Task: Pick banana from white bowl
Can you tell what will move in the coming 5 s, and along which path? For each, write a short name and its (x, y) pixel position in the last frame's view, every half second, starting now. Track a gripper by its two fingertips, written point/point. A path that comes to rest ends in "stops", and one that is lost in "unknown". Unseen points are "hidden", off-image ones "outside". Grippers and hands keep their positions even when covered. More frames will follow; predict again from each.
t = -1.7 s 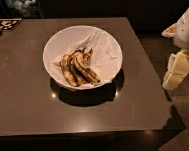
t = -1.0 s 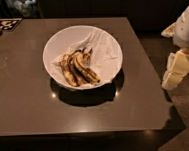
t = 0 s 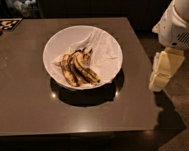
robot gripper: (155, 89)/(154, 30) (132, 94)/(131, 35) (119, 92)/(120, 35) (110, 86)/(114, 33) (100, 78)/(110, 31) (93, 76)/(108, 34) (85, 74)/(106, 36) (80, 73)/(105, 39) (79, 75)/(106, 44) (79, 77)/(106, 48) (79, 78)/(105, 51)

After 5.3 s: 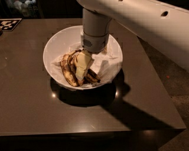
spotted ripe banana: (85, 69) (85, 69) (85, 69) (85, 69) (85, 69) (85, 69) (86, 67) (86, 67) (86, 67) (86, 65) (85, 65)
robot gripper: (79, 79)/(104, 53) (80, 79)/(102, 56) (81, 77)/(99, 58) (82, 76)/(97, 59) (82, 76)/(96, 60) (80, 77)/(95, 62) (80, 76)/(92, 65) (81, 75)/(92, 66) (81, 75)/(92, 66) (83, 74)/(91, 65) (83, 74)/(88, 65)

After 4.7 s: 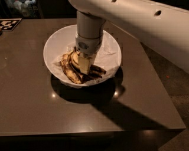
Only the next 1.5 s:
spotted ripe banana: (86, 64) (84, 65) (82, 65) (79, 65)

